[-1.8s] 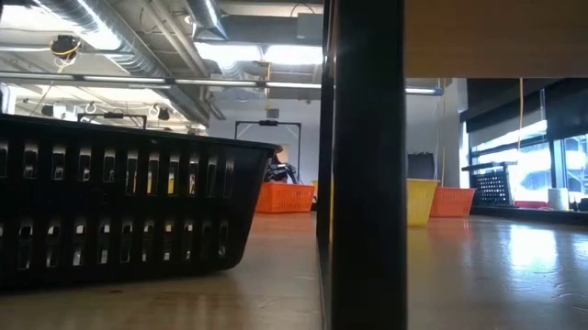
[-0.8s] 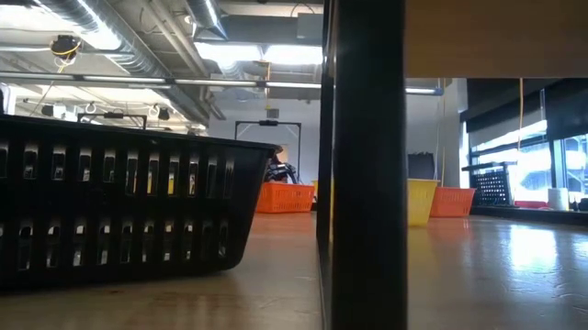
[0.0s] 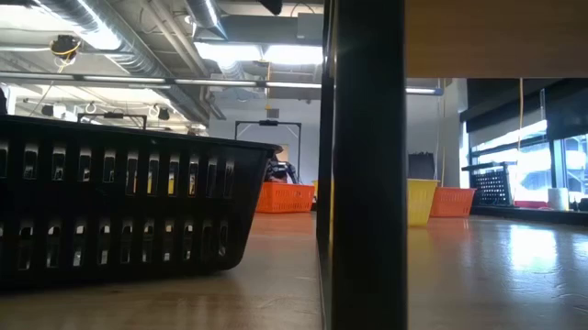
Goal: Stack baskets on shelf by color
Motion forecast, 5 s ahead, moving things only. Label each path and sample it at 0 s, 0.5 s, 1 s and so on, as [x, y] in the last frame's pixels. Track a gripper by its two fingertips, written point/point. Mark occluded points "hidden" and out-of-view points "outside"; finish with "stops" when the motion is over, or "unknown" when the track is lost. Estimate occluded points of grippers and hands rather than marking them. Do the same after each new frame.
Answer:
robot's left gripper: [281, 11]/[282, 7] outside outside outside outside outside outside outside outside outside [235, 24]/[236, 19]

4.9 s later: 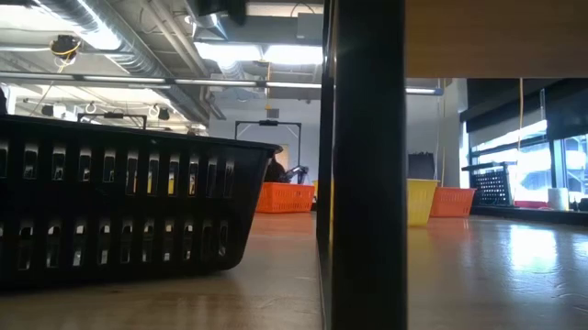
robot's left gripper: [244, 22]/[245, 17] [224, 46]/[228, 44] [246, 73]/[250, 71] [258, 115]/[263, 113] [276, 149]/[280, 146] [282, 170]/[285, 168] [283, 172]/[286, 170] [285, 171]/[288, 170] [288, 178]/[291, 177] stops
robot's right gripper: outside outside outside [492, 3]/[492, 3] [462, 3]/[462, 4] [449, 22]/[450, 23] [444, 25]/[444, 25] stops

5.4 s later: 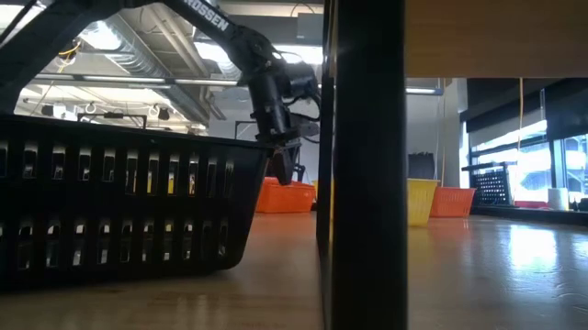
orange plastic basket: [283, 196] [284, 195] [283, 195] [285, 197] [290, 198] [293, 198] [299, 183] [320, 146] [327, 123] stops
robot's left gripper: [286, 186]/[290, 185] [286, 193]/[289, 193] [279, 193]/[282, 194] [281, 191]/[281, 191] [286, 190]/[286, 190] [288, 190]/[288, 190] [293, 171]/[293, 171] [312, 133]/[312, 133] [320, 105]/[320, 105] stops
robot's right gripper: [441, 26]/[442, 26] [442, 25]/[442, 26] [441, 25]/[442, 26] [441, 25]/[442, 26] [441, 25]/[442, 26] [442, 25]/[442, 26] [437, 28]/[439, 31] [420, 48]/[419, 48] [400, 60]/[396, 58] [388, 74]/[383, 71] [384, 92]/[379, 89]

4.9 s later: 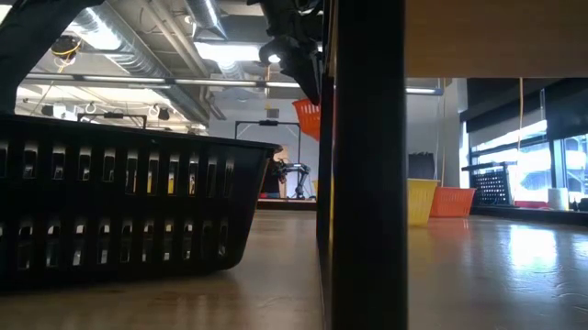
orange plastic basket: [328, 120] [328, 121] [326, 123] [328, 123] [329, 123] [329, 123] [345, 116] [361, 109] [377, 100] [398, 96] [419, 87]
robot's left gripper: [318, 103]/[318, 103] [318, 103]/[318, 103] [316, 105]/[316, 105] [321, 103]/[319, 104] [322, 102]/[320, 103] [326, 101]/[324, 101] [323, 89]/[320, 89] [320, 88]/[318, 87] [320, 90]/[320, 89] [326, 86]/[328, 85] [318, 91]/[320, 90]
robot's right gripper: [385, 90]/[379, 88] [382, 106]/[376, 103] [375, 105]/[375, 105] [373, 104]/[373, 104] [373, 104]/[373, 104] [376, 105]/[376, 105] [378, 106]/[378, 106] [383, 103]/[383, 103] [399, 83]/[399, 83] [416, 79]/[416, 79] [455, 53]/[455, 53]

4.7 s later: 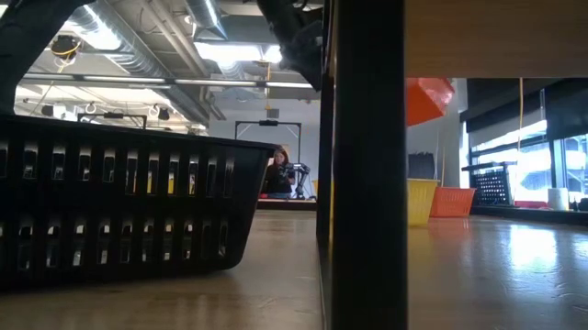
orange plastic basket: [407, 95] [426, 82] hidden hidden hidden hidden hidden hidden hidden hidden hidden
robot's left gripper: [321, 89]/[323, 89] [319, 88]/[321, 87] [319, 40]/[320, 38] [311, 13]/[312, 10] [309, 16]/[310, 13] [309, 16]/[310, 13] [310, 15]/[311, 12] [312, 10]/[313, 7] [314, 7]/[314, 3] stops
robot's right gripper: [433, 76]/[433, 76] [473, 37]/[473, 37] outside outside outside outside outside outside outside outside outside

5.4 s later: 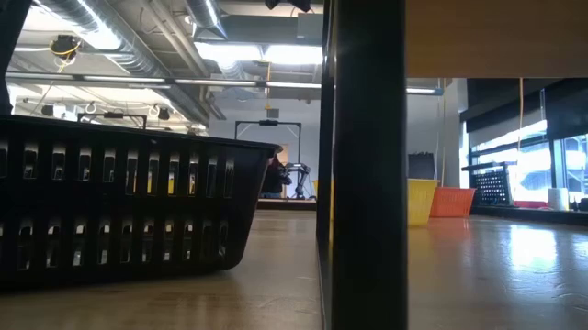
robot's left gripper: [310, 8]/[310, 5] [310, 8]/[310, 5] [310, 8]/[310, 5] [310, 8]/[310, 5] [309, 9]/[309, 5] [309, 9]/[309, 5] [309, 9]/[309, 5] [309, 9]/[309, 5] [306, 11]/[306, 7] [305, 12]/[306, 8] [297, 46]/[297, 42]

